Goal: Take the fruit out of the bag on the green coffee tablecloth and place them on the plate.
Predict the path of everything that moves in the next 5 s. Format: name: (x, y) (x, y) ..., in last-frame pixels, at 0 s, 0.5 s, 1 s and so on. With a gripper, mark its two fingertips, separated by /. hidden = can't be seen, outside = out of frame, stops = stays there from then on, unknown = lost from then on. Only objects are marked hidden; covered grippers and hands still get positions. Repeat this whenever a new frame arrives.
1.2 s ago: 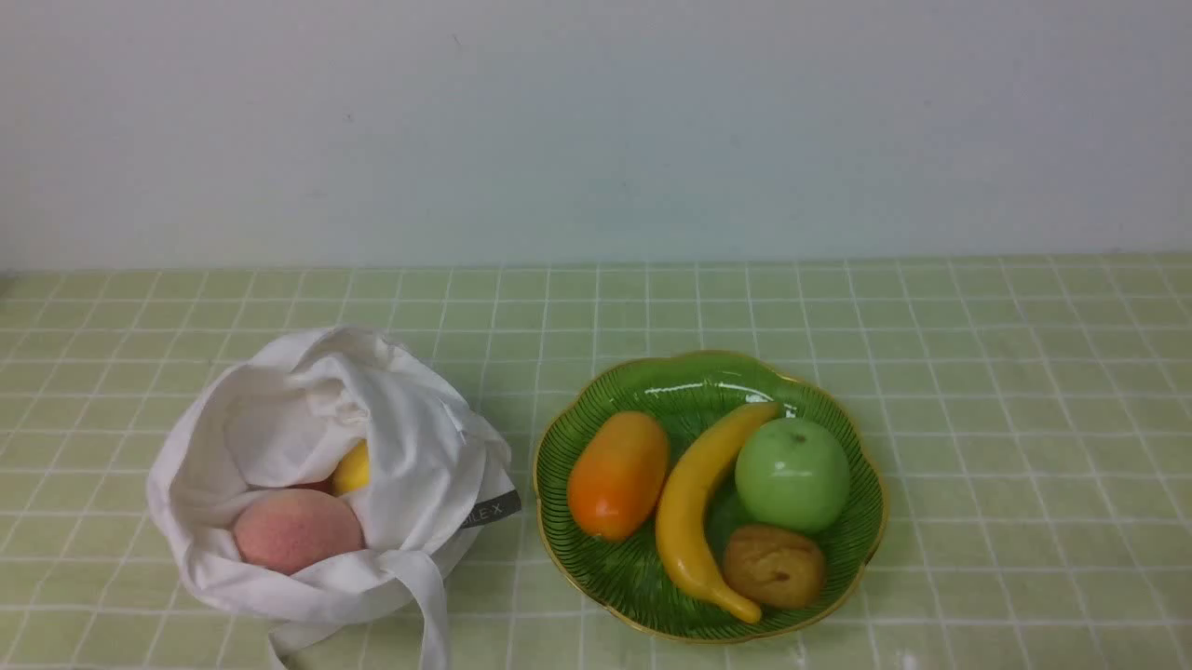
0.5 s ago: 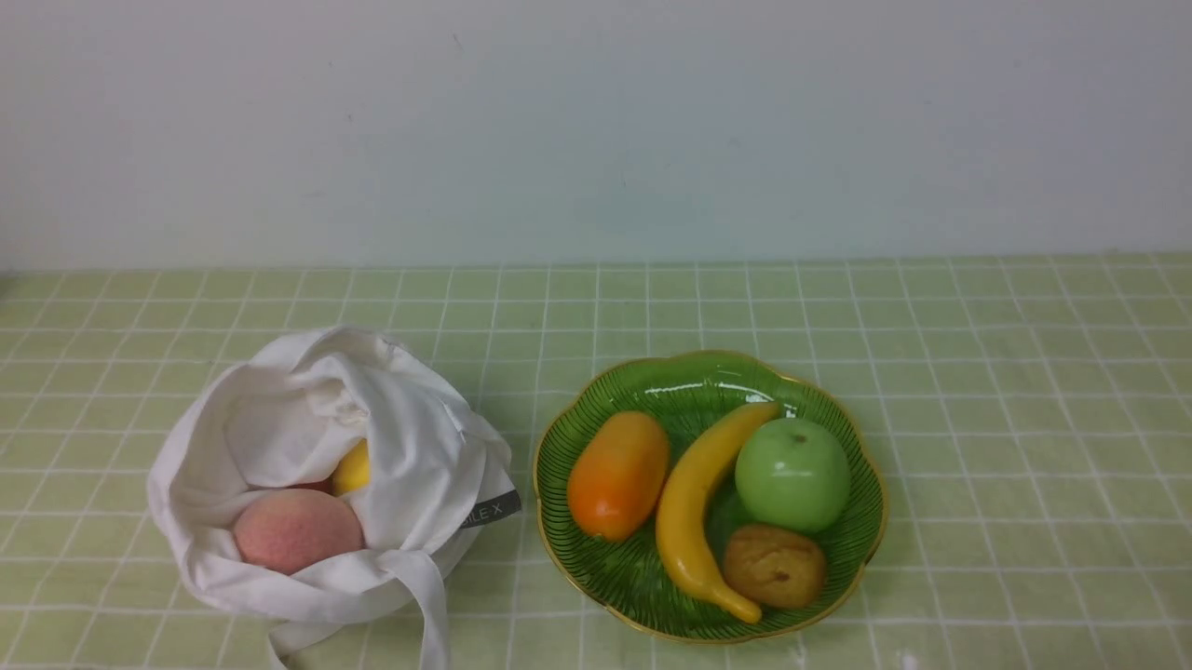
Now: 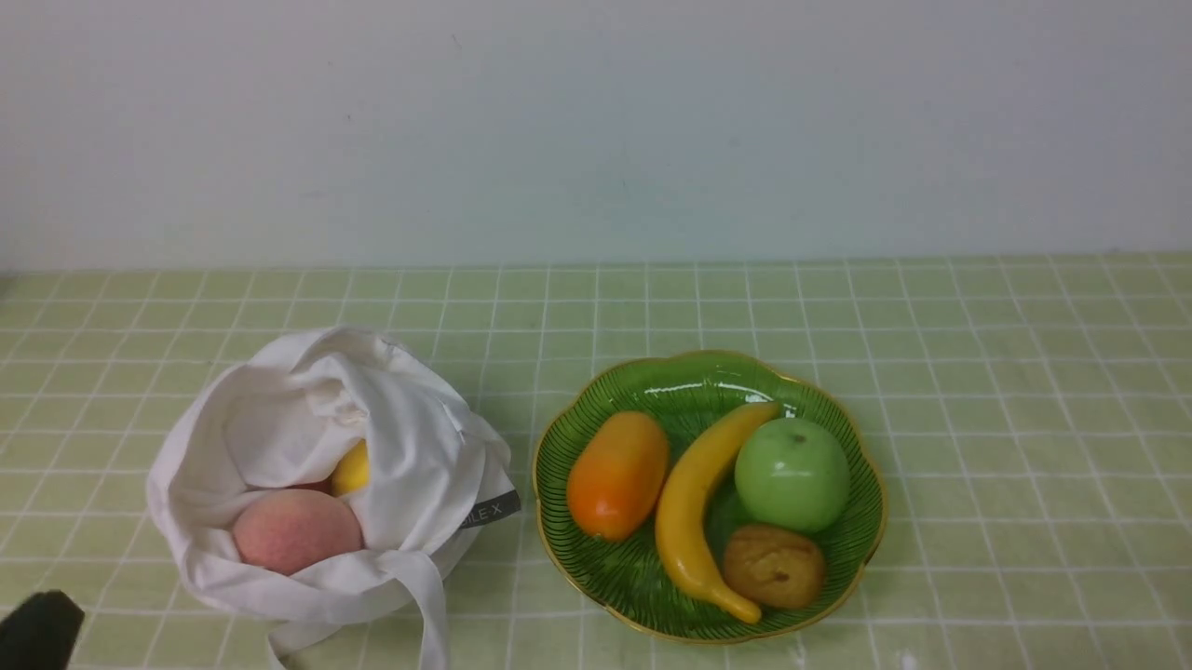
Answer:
pink peach: (298, 534) (298, 534) (298, 534) (298, 537) (297, 543) (296, 549) (285, 510) (277, 400) (519, 364) (706, 347) (681, 393)
white cloth bag: (328, 484) (328, 484) (328, 484) (327, 485) (327, 488) (326, 491) (315, 499) (302, 504) stops
robot's left gripper: (66, 618)/(66, 618) outside (123, 535)/(123, 535) (289, 481)/(299, 489) (256, 487)/(322, 538) (260, 520)/(319, 560) (233, 491)/(302, 524) (218, 365)/(293, 397) (543, 259)/(608, 281) (666, 314)/(722, 335) (655, 332)/(729, 360)

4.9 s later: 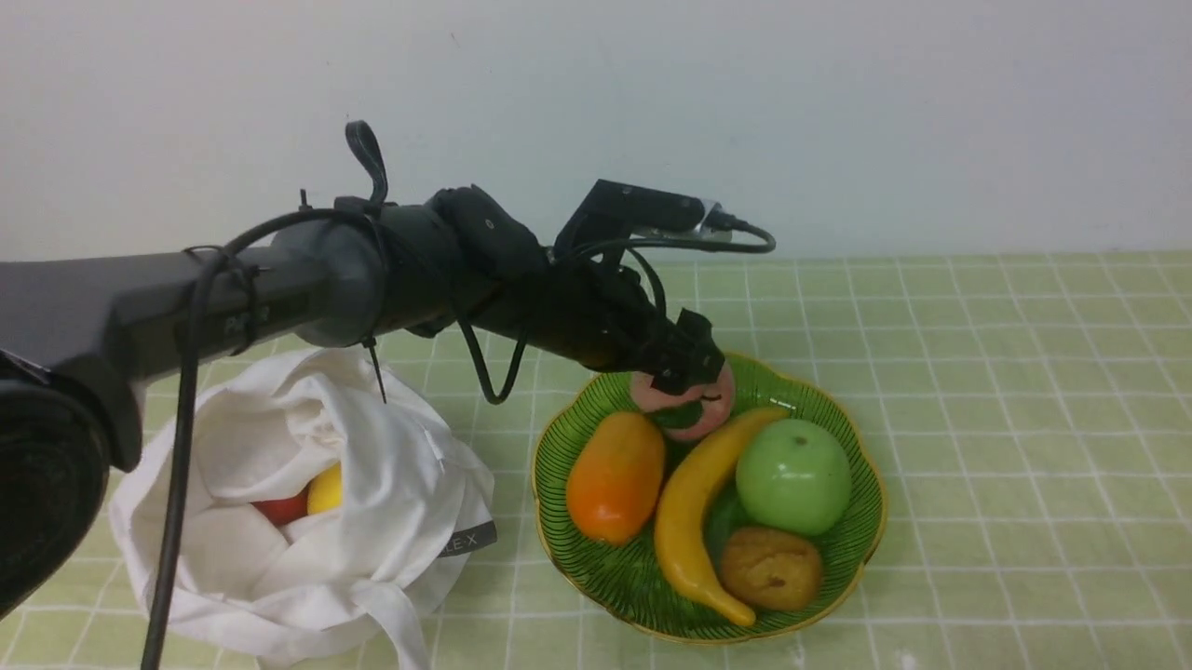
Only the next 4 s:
robot's left gripper: (655, 342)/(726, 368) (621, 227)/(636, 234) (233, 146)/(233, 146) outside outside outside stops

